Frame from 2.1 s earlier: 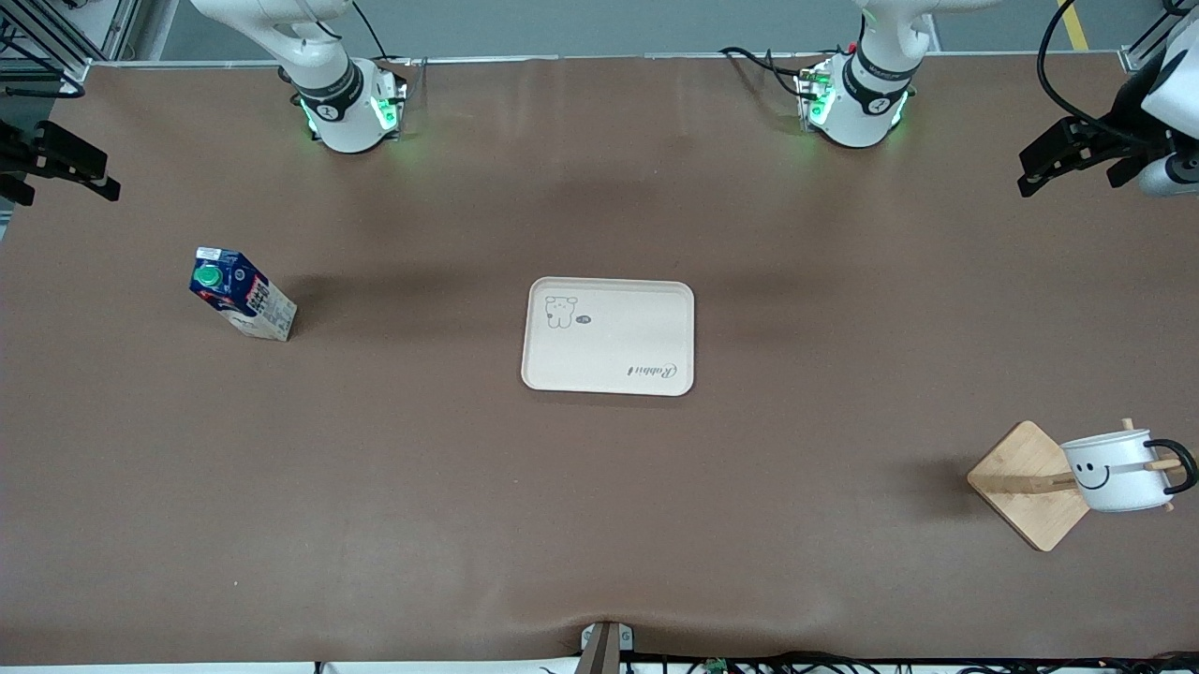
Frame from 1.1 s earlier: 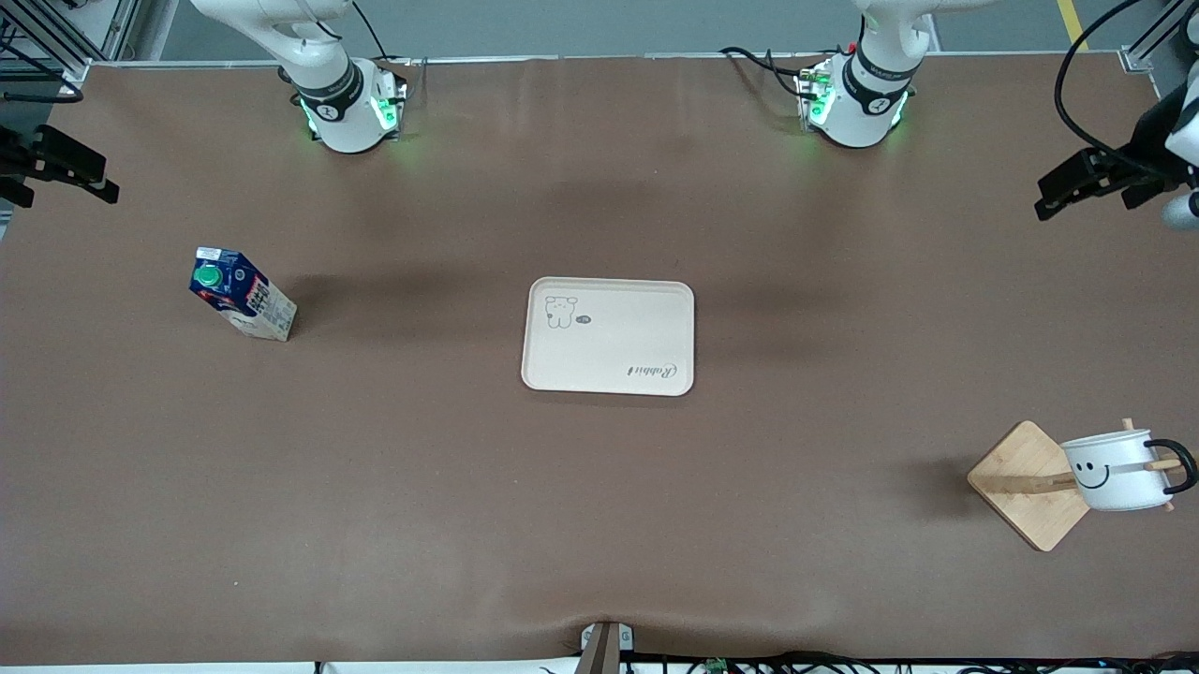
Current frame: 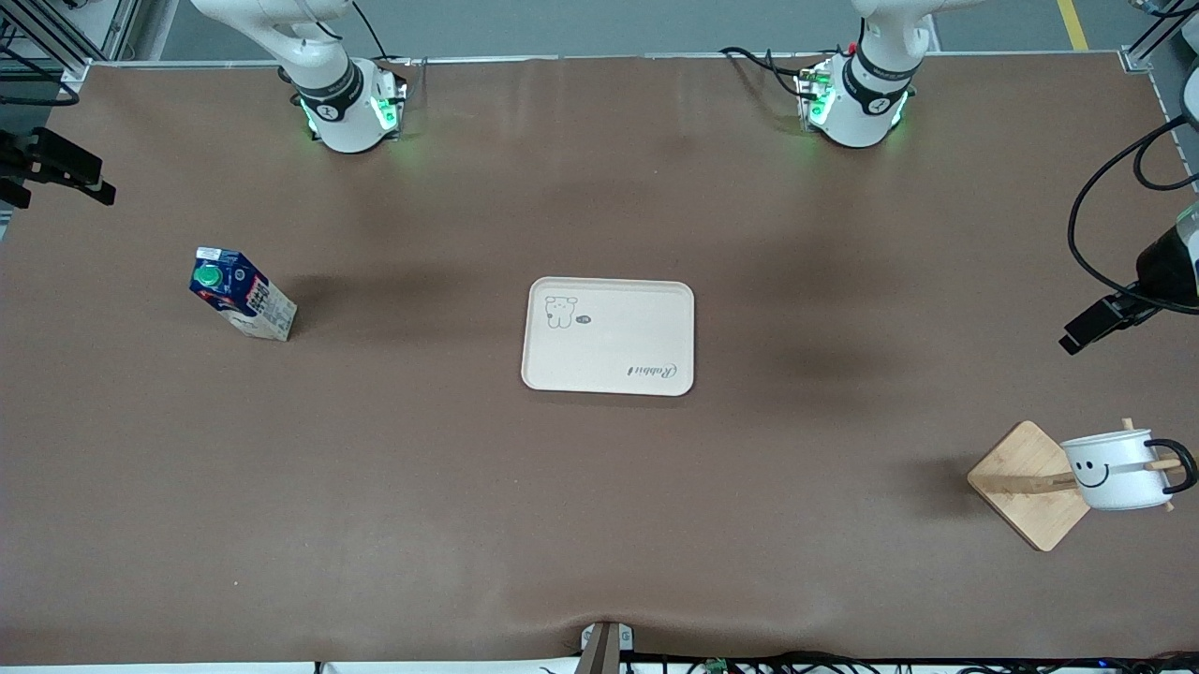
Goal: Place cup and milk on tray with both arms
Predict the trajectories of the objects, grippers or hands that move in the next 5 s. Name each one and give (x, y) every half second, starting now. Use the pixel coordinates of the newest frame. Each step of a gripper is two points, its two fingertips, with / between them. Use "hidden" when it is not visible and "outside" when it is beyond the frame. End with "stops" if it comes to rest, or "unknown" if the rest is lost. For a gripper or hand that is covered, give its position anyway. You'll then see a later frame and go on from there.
white smiley cup: (1122, 470) (1122, 470) (1122, 470) (1122, 470) (1122, 470) (1122, 470) (1122, 470) (1123, 471) (1130, 476) (1120, 482) (1084, 473)
robot's left gripper: (1069, 348)/(1126, 321) (1057, 383)/(1099, 349) (1050, 407)/(1089, 375) (1060, 431)/(1104, 400) (1057, 450)/(1101, 420) (1052, 460)/(1097, 433) (1065, 470)/(1107, 445) (1064, 477)/(1098, 456) (1073, 477)/(1083, 471) (1066, 481)/(1072, 478) (1034, 475)/(1040, 472)
robot's right gripper: (32, 201)/(111, 198) (37, 207)/(116, 204) (39, 208)/(117, 205) (50, 219)/(126, 217) (49, 223)/(124, 222) (48, 224)/(124, 223) (52, 230)/(126, 229) (78, 248)/(147, 247) (77, 254)/(143, 257) (119, 280)/(179, 282) (144, 285)/(201, 287)

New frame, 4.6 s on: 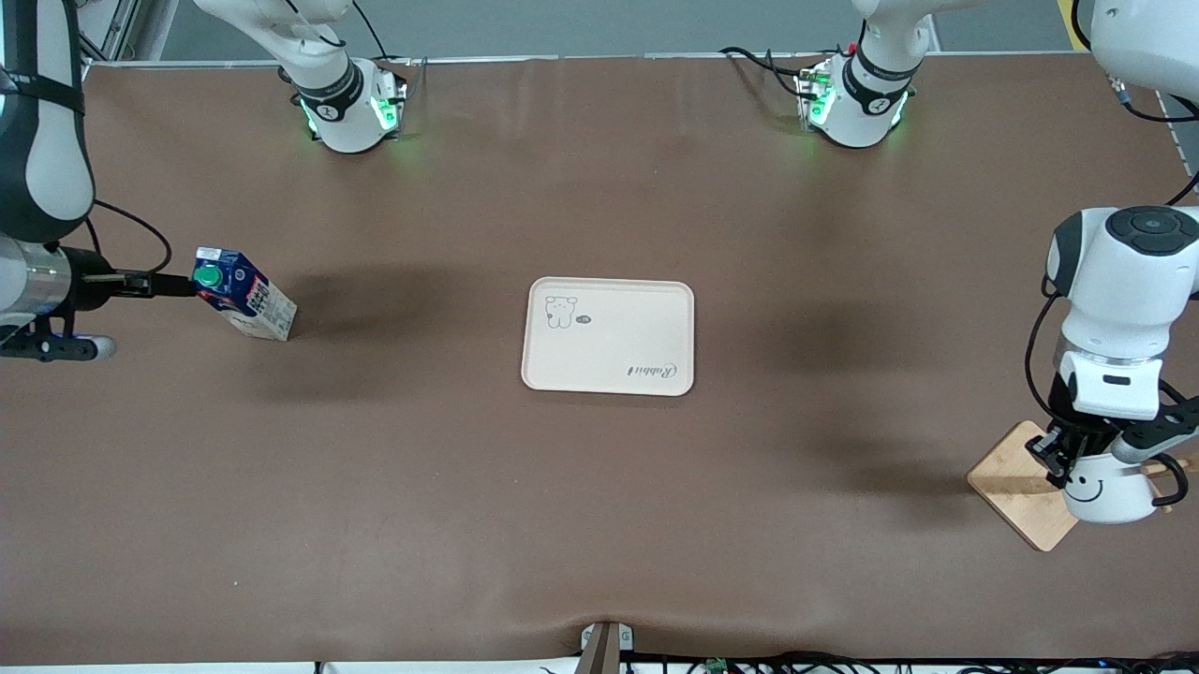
blue and white milk carton: (244, 294) (244, 294) (244, 294) (244, 294) (244, 294) (243, 294) (237, 294) (231, 294) (238, 292) (292, 286) (429, 281)
white smiley cup: (1111, 485) (1073, 468) (976, 423) (869, 380) (761, 337) (669, 300) (667, 300) (666, 301) (665, 301) hidden (665, 301)
robot's left gripper: (1058, 483)/(1064, 480) (1018, 463)/(1025, 460) (928, 414)/(935, 412) (793, 359)/(799, 358) (682, 307)/(688, 306) (647, 299)/(653, 298) (637, 293)/(643, 293) (636, 289)/(641, 288) (621, 299)/(657, 296) (661, 325)/(716, 313) (834, 362)/(900, 347)
robot's right gripper: (131, 286)/(189, 288) (151, 280)/(208, 282) (172, 271)/(226, 273) (169, 266)/(222, 272) (174, 262)/(227, 268) (183, 260)/(235, 265) (199, 259)/(242, 264) (205, 259)/(239, 263) (172, 251)/(209, 254) (251, 240)/(293, 240) (392, 239)/(432, 239)

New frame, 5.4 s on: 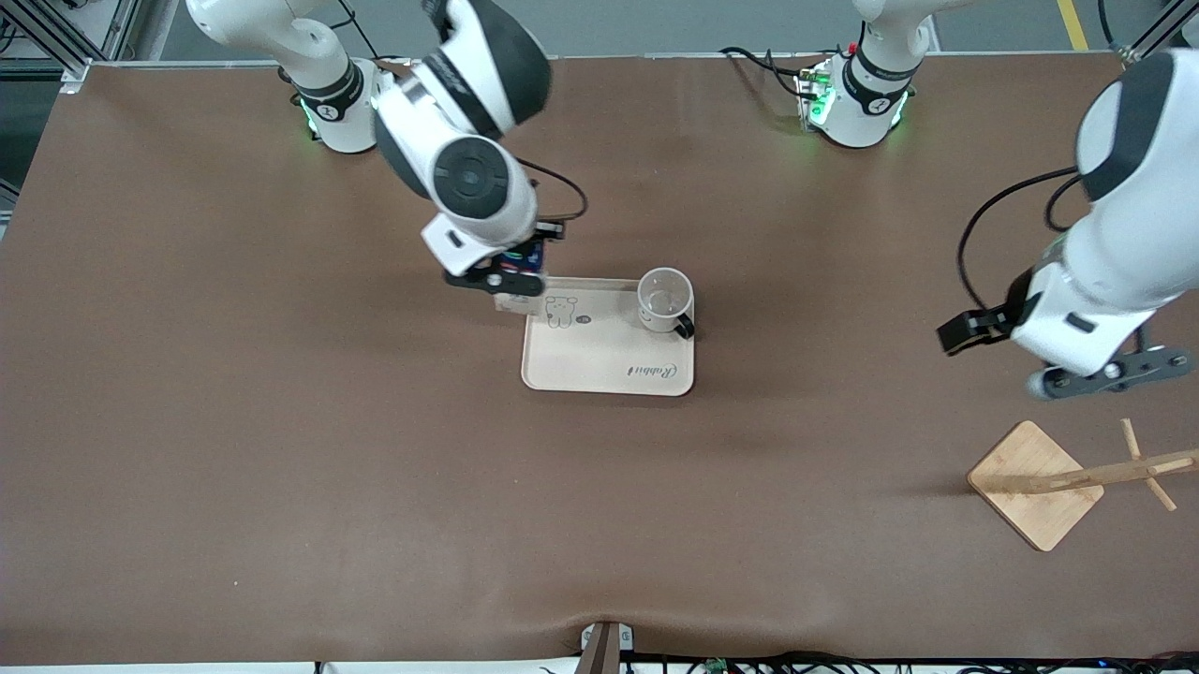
blue and white milk carton: (521, 273) (570, 296) stops
robot's left gripper: (948, 348)/(1022, 333) (1000, 286)/(1083, 266) (1008, 250)/(1095, 238) (993, 217)/(1077, 210) (979, 203)/(1060, 198) (983, 206)/(1063, 200) (985, 204)/(1066, 202) stops
robot's right gripper: (497, 230)/(535, 235) (558, 267)/(594, 271) (562, 265)/(596, 269) (552, 266)/(604, 273) (552, 269)/(604, 276) (552, 271)/(605, 277) (543, 268)/(598, 275) (516, 281)/(574, 291) (363, 302)/(420, 329) (136, 268)/(210, 290) (22, 240)/(97, 251)

